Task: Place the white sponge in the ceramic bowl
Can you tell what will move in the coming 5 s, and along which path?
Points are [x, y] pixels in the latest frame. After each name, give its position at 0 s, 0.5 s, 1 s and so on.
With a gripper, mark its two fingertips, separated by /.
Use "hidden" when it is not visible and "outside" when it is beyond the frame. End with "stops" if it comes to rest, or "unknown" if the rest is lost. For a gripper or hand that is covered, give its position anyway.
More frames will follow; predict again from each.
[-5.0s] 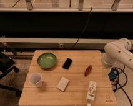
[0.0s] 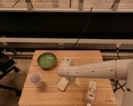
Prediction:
white sponge: [63, 84] [62, 85] [61, 87] [60, 88] [59, 89] [58, 91] [57, 92] [56, 93] [55, 95] [54, 95] [54, 95]
robot's right gripper: [79, 85]/[67, 78] [77, 86]/[64, 80] [76, 87]/[63, 82] [76, 88]/[62, 83] [75, 89]/[61, 84] [73, 90]/[59, 86] [73, 91]/[58, 88] [72, 93]/[57, 91] [71, 94]/[56, 92] stops

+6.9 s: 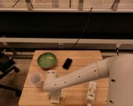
white sponge: [55, 96] [55, 96] [56, 96] [58, 94] [59, 88] [61, 83] [62, 77] [62, 75] [60, 73] [59, 71] [58, 69]
robot's right gripper: [64, 98]/[49, 97] [64, 97]/[49, 97] [61, 97]/[53, 96] [58, 94]/[57, 94] [61, 87]/[60, 87] [63, 81]/[62, 81] [63, 77]/[62, 77] [62, 74]/[62, 74] [61, 71]/[60, 71] [59, 68]/[58, 68] [56, 65]/[55, 65]

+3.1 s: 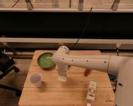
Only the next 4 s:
white sponge: [63, 76] [61, 74] [60, 72] [59, 71] [58, 69] [56, 67] [55, 65] [54, 64] [52, 62]
robot's right gripper: [63, 77]/[62, 76] [62, 73]/[61, 73] [61, 70]/[60, 70] [58, 67]/[57, 67] [55, 65]/[54, 65] [53, 63]/[52, 63] [52, 62]/[51, 62] stops

